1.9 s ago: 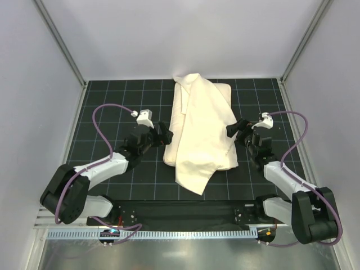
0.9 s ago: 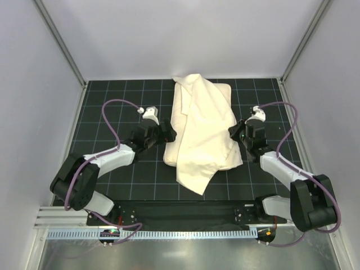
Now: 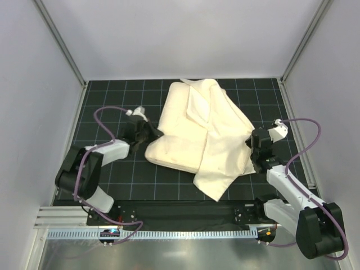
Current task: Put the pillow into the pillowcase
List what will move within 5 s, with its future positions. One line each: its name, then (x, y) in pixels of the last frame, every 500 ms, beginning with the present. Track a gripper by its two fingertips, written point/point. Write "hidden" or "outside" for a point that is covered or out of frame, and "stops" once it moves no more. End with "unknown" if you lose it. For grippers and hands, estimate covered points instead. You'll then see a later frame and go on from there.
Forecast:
cream pillow: (188, 128) (151, 130) stops
cream pillowcase: (223, 138) (228, 144) (231, 146) (230, 145) (226, 135) (225, 127) (229, 130) (244, 150) (246, 148) (244, 148) (244, 150)
robot's left gripper: (161, 134)/(161, 133) (124, 138)/(125, 138) (126, 135)/(140, 126) (163, 132)/(178, 132) (176, 137)/(190, 140) (178, 137)/(191, 141) (176, 135)/(190, 139) (172, 133)/(188, 136) stops
robot's right gripper: (253, 135)/(254, 136) (259, 140)/(260, 140) (257, 137)/(260, 141) (252, 134)/(253, 134) (242, 99)/(242, 99) (237, 93)/(237, 93) (261, 79)/(261, 79) (260, 85)/(261, 85) (252, 82)/(266, 91) (253, 138)/(268, 151) (240, 160)/(254, 174)

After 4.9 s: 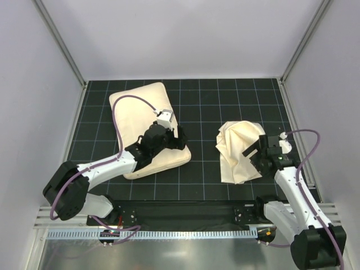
cream pillowcase: (244, 150) (244, 150) (244, 150) (244, 150) (239, 145) (230, 136) (228, 140) stops
robot's left gripper: (172, 134)/(187, 137) (173, 134)/(188, 138) (174, 135)/(189, 138) (174, 135)/(189, 138) (175, 135)/(190, 138) (174, 135)/(190, 138) (163, 133)/(181, 133) (154, 131)/(172, 128) (159, 132)/(176, 131) (167, 135)/(183, 136) (168, 132)/(184, 134)
robot's right gripper: (245, 155)/(258, 170) (242, 166)/(242, 167) (237, 144)/(248, 151) (232, 159)/(247, 166) (235, 150)/(235, 150) (215, 94)/(231, 99) (202, 144)/(215, 144) (192, 140)/(207, 140) (206, 142)/(206, 142) (203, 135)/(218, 136) (194, 142)/(211, 142)

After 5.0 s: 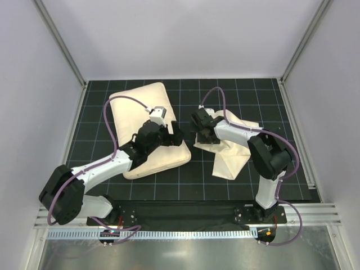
cream pillowcase: (228, 141) (229, 141) (226, 143) (226, 143) (227, 144) (229, 143) (231, 140) (232, 135) (223, 128) (253, 154) (267, 150)
robot's left gripper: (168, 132)/(184, 134) (169, 133)/(185, 134) (177, 137)/(192, 141) (185, 139)/(199, 145) (181, 135)/(197, 141) (191, 141)/(204, 147) (198, 146)/(207, 150) (203, 148)/(203, 148) (182, 110)/(182, 110) (198, 123)/(198, 123) (209, 114)/(209, 114)
robot's right gripper: (195, 143)/(211, 143) (205, 141)/(205, 141) (213, 128)/(214, 128) (216, 131)/(217, 131) (222, 135)/(223, 135) (233, 121)/(233, 121) (241, 110)/(241, 110) (252, 98)/(252, 98) (275, 89)/(276, 89) (359, 130)/(359, 130) (290, 83)/(291, 83)

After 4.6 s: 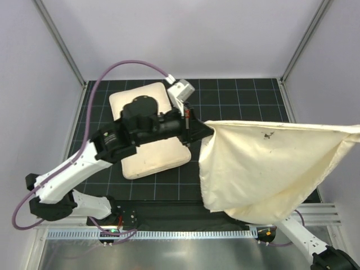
cream pillowcase: (267, 166) (267, 143) (268, 121) (277, 102) (309, 94) (261, 121) (222, 142) (216, 146) stops
robot's left gripper: (213, 130)/(213, 130) (196, 109)/(196, 109) (172, 79)/(172, 79) (250, 126)/(251, 126) (292, 159)/(292, 159) (214, 125)/(214, 125) (182, 147)/(183, 147) (155, 157)/(168, 154) (177, 157)/(191, 159) (203, 165)/(215, 169) (200, 165)/(212, 167)
robot's right gripper: outside (274, 80)/(275, 80) (290, 41)/(291, 42) (347, 28)/(347, 29) outside (269, 40)/(269, 41) (200, 75)/(202, 76) (229, 107)/(247, 112) (232, 147)/(246, 151) (230, 158)/(243, 162) (241, 159)/(241, 159)

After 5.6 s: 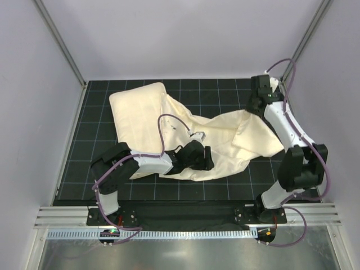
cream pillow: (149, 130) (149, 130) (149, 130) (149, 130) (149, 130) (149, 130) (149, 130) (149, 130) (150, 128) (144, 127) (129, 133)
robot's left gripper: (204, 165)/(214, 166) (198, 167)/(209, 168) (195, 167)/(206, 168) (194, 166)/(204, 167) (186, 156)/(199, 158) (141, 139)/(155, 133) (121, 153)/(135, 141) (125, 154)/(138, 142) (131, 146)/(135, 142) (125, 138)/(126, 137) (93, 136)/(96, 132)
robot's right gripper: (251, 111)/(252, 111) (238, 115)/(252, 118) (229, 135)/(245, 137) (255, 124)/(255, 124) (247, 94)/(266, 102) (192, 141)/(209, 139) (226, 129)/(245, 132) (238, 121)/(255, 123) (257, 123)/(257, 123) (235, 110)/(254, 113) (239, 123)/(253, 124)

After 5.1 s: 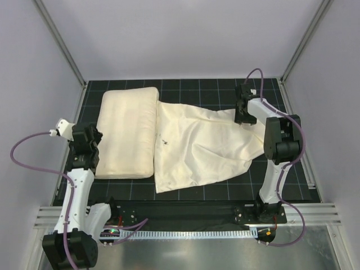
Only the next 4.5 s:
cream pillow: (126, 134) (127, 134) (126, 134) (121, 133) (111, 129) (106, 128) (106, 128) (106, 128) (114, 120) (122, 116)
robot's left gripper: (91, 137)/(95, 131) (108, 136)/(120, 123) (131, 126)/(150, 119) (140, 134)/(152, 133) (118, 123)/(120, 121) (115, 102)/(131, 90) (93, 145)/(107, 129) (89, 138)/(103, 122) (96, 138)/(112, 124) (119, 141)/(137, 132)
robot's right gripper: (241, 124)/(251, 124) (281, 114)/(281, 115) (256, 107)/(274, 115) (221, 121)/(239, 124) (219, 121)/(237, 124) (190, 136)/(206, 134) (144, 154)/(158, 151) (130, 159)/(137, 158) (145, 136)/(146, 136) (170, 106)/(184, 108)

